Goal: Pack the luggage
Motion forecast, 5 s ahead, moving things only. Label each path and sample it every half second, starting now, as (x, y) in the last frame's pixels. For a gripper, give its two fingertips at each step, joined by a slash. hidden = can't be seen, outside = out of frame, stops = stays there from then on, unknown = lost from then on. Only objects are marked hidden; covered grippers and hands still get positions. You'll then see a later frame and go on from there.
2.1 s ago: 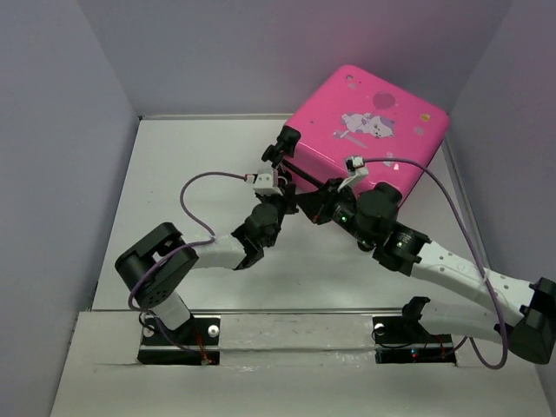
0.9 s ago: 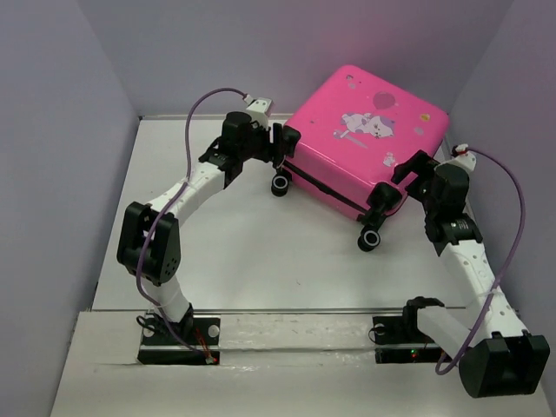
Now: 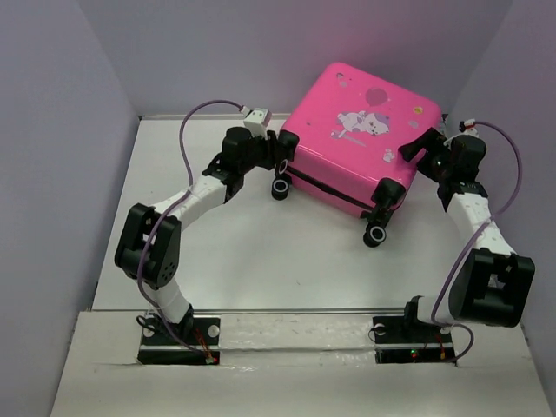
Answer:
pink hard-shell suitcase: (358, 142) (321, 143) (283, 158) (282, 157) (282, 157) (282, 157) (286, 152) stops
robot's left gripper: (277, 151)/(286, 153) (280, 189)/(290, 191) (322, 232)/(322, 232) (315, 213)/(324, 217) (291, 227)/(310, 231) (308, 240)/(326, 241) (319, 232)/(337, 231) (319, 230)/(337, 229) (320, 242)/(339, 242) (328, 228)/(350, 227) (326, 224)/(348, 221)
robot's right gripper: (398, 147)/(416, 160) (366, 118)/(386, 125) (316, 110)/(335, 111) (337, 188)/(337, 188) (339, 225)/(339, 225) (336, 235)/(337, 235) (316, 235)/(323, 230) (317, 228)/(325, 221) (328, 229)/(337, 225) (337, 236)/(345, 235) (336, 239)/(343, 238)

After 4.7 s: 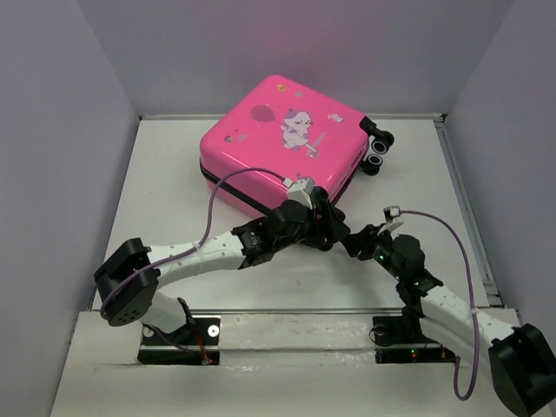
pink hard-shell suitcase: (287, 152) (287, 152) (287, 151) (288, 151) (288, 151) (288, 151) (288, 151) (287, 150) (285, 147) (288, 145) (293, 143)
robot's left gripper: (326, 230)/(349, 228) (327, 221)/(348, 216) (329, 217)/(348, 208) (331, 216)/(344, 201) (332, 213)/(341, 202) (332, 213)/(342, 202) (331, 213)/(341, 203) (329, 212)/(339, 201) (327, 209)/(337, 199) (327, 206)/(336, 197) (343, 198)/(353, 188)
robot's right gripper: (338, 236)/(345, 235) (335, 240)/(342, 239) (334, 239)/(342, 237) (334, 237)/(342, 236) (324, 233)/(332, 229) (320, 231)/(328, 225) (318, 228)/(327, 222) (317, 222)/(323, 218) (316, 217)/(316, 217) (307, 227)/(307, 227) (296, 218)/(296, 218)

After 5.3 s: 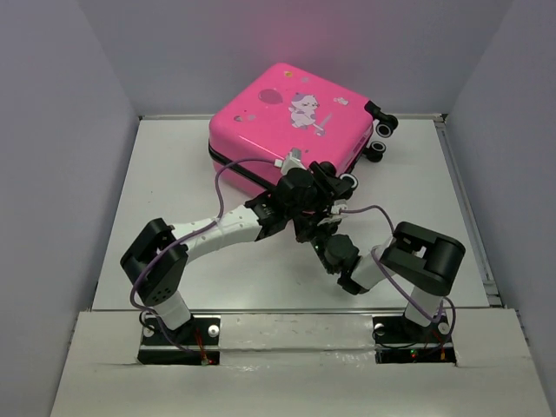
pink hard-shell suitcase: (294, 140) (292, 144) (292, 145) (292, 145) (292, 145) (292, 145) (295, 149) (295, 149) (295, 149) (294, 154) (293, 161)
robot's left gripper: (341, 196)/(352, 186) (292, 164)/(313, 159) (265, 229)/(274, 230) (285, 220)/(299, 224) (292, 214)/(300, 216) (288, 213)/(288, 213) (281, 219)/(293, 224) (293, 215)/(306, 222) (296, 217)/(296, 217) (278, 216)/(278, 216) (226, 192)/(252, 191)
robot's right gripper: (290, 211)/(290, 211) (278, 240)/(297, 232) (295, 223)/(321, 212) (320, 206)/(349, 193) (324, 209)/(338, 199) (319, 212)/(334, 202) (321, 216)/(337, 207) (320, 216)/(335, 207) (319, 217)/(335, 208) (316, 222)/(331, 213) (290, 249)/(304, 237)

